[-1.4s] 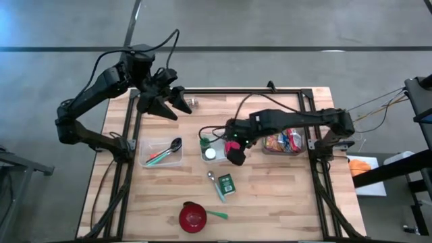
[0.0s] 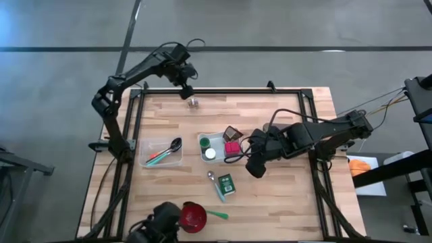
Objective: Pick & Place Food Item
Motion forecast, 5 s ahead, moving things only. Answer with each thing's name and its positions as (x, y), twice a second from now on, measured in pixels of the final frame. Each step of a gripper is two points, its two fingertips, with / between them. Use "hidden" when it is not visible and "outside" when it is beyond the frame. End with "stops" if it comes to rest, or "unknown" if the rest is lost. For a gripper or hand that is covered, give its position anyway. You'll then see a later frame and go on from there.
small clear jar: (192, 103) hidden hidden hidden (196, 105) (196, 104) hidden (210, 140) (217, 140) stops
robot's left gripper: (186, 83)/(192, 95) (185, 95)/(190, 107) (189, 96)/(193, 109) (190, 103)/(191, 112) (190, 105)/(191, 111) (189, 104)/(190, 109) (196, 117)/(197, 121) (210, 143)/(207, 150) (216, 141)/(214, 148) stops
robot's right gripper: (248, 160)/(257, 146) (249, 162)/(258, 149) (250, 166)/(259, 152) (251, 168)/(259, 154) (251, 169)/(259, 155) (251, 169)/(259, 155) (240, 164)/(244, 147) (222, 157)/(223, 139) (220, 146)/(225, 130) (219, 143)/(223, 131) (219, 145)/(221, 134)

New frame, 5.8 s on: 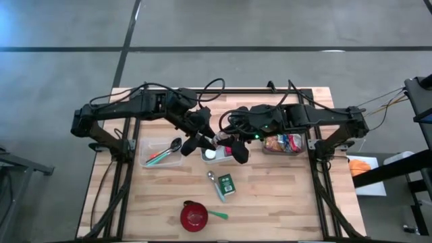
robot's left gripper: (218, 141)/(215, 148) (215, 140)/(213, 151) (200, 132)/(201, 148) (192, 128)/(194, 142) (189, 129)/(191, 142) (189, 129)/(190, 142) (188, 129)/(190, 142) (188, 129)/(190, 142) (188, 129)/(190, 142) stops
robot's right gripper: (218, 141)/(220, 133) (218, 140)/(220, 132) (219, 137)/(222, 129) (218, 140)/(220, 133) (215, 142)/(216, 135) (213, 144)/(214, 137) (214, 144)/(215, 138) (214, 146)/(216, 137) (214, 145)/(215, 136) (217, 142)/(219, 133) (227, 156)/(235, 150)

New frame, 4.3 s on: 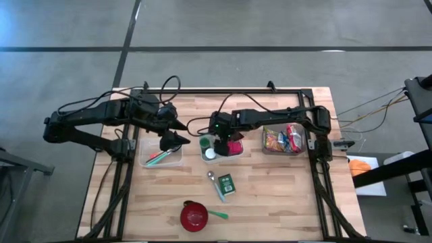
robot's left gripper: (188, 129)/(190, 142) (186, 131)/(188, 143) (184, 133)/(186, 145) (183, 134)/(184, 147) (182, 134)/(184, 147) (181, 134)/(183, 148) (179, 135)/(181, 149) stops
robot's right gripper: (214, 144)/(216, 135) (226, 146)/(232, 140) (227, 171)/(236, 167) (212, 185)/(220, 180) (208, 189)/(215, 183) (207, 190)/(216, 182) (210, 190)/(223, 183) (216, 188)/(230, 182) (215, 187)/(230, 179) (218, 188)/(233, 180) (220, 191)/(235, 184)

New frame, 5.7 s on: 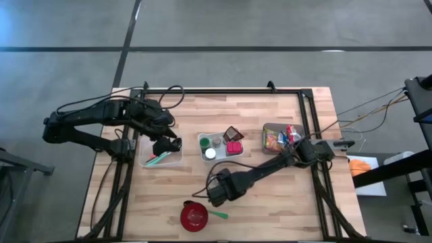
green box: hidden hidden hidden (220, 160) (219, 159) (218, 161) (219, 158) (219, 145) (219, 142) stops
robot's left gripper: (177, 138)/(179, 150) (182, 141)/(187, 150) (202, 148)/(209, 152) (211, 153)/(218, 156) (216, 156)/(219, 158) (216, 159)/(218, 161) (217, 154)/(218, 155) (215, 140)/(218, 143) (219, 130)/(222, 133) (220, 133)/(224, 135) (218, 134)/(223, 136)
robot's right gripper: (224, 193)/(233, 188) (223, 189)/(231, 181) (222, 172)/(229, 163) (219, 168)/(226, 158) (217, 167)/(224, 156) (216, 167)/(225, 155) (225, 167)/(238, 151) (249, 158)/(263, 143) (260, 152)/(273, 136) (261, 146)/(274, 128) (262, 146)/(273, 128)

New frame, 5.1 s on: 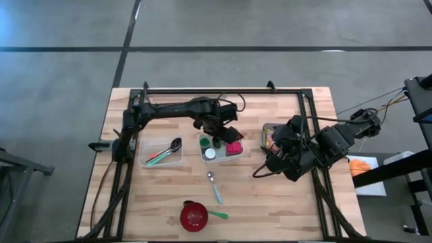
green box: (217, 141) (218, 144) (218, 146) (218, 146) (219, 148) (219, 150) (219, 150) (220, 150) hidden (220, 150) (220, 150)
robot's left gripper: (217, 136)/(221, 138) (218, 140)/(222, 142) (216, 134)/(220, 136) (218, 140)/(222, 143) (218, 143)/(222, 145) (218, 146)/(222, 148) (216, 144)/(225, 151) (216, 142)/(226, 151) (214, 149)/(219, 164) (203, 167)/(200, 183) (211, 182)/(203, 191)
robot's right gripper: (262, 146)/(273, 128) (262, 147)/(273, 128) (262, 149)/(274, 130) (262, 149)/(273, 130) (262, 149)/(273, 131) (262, 149)/(273, 131) (262, 149)/(273, 131) (262, 149)/(273, 130) (260, 147)/(274, 131) (248, 160)/(263, 147) (241, 162)/(258, 154)

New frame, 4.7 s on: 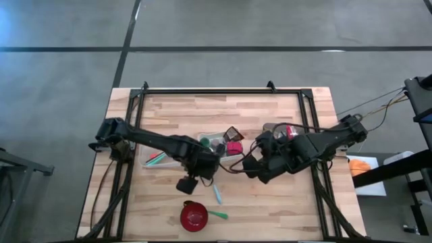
robot's left gripper: (202, 171)/(196, 183) (214, 185)/(205, 193) (214, 179)/(209, 189) (209, 183)/(217, 188) (205, 182)/(214, 179) (208, 184)/(218, 182) (203, 183)/(212, 182) (209, 185)/(210, 185) (214, 186)/(214, 186) (229, 185)/(229, 185) (211, 164)/(211, 164)
robot's right gripper: (246, 159)/(262, 149) (242, 164)/(258, 154) (243, 167)/(259, 157) (246, 164)/(262, 154) (253, 163)/(267, 149) (255, 167)/(268, 151) (255, 168)/(268, 152) (256, 170)/(268, 154) stops

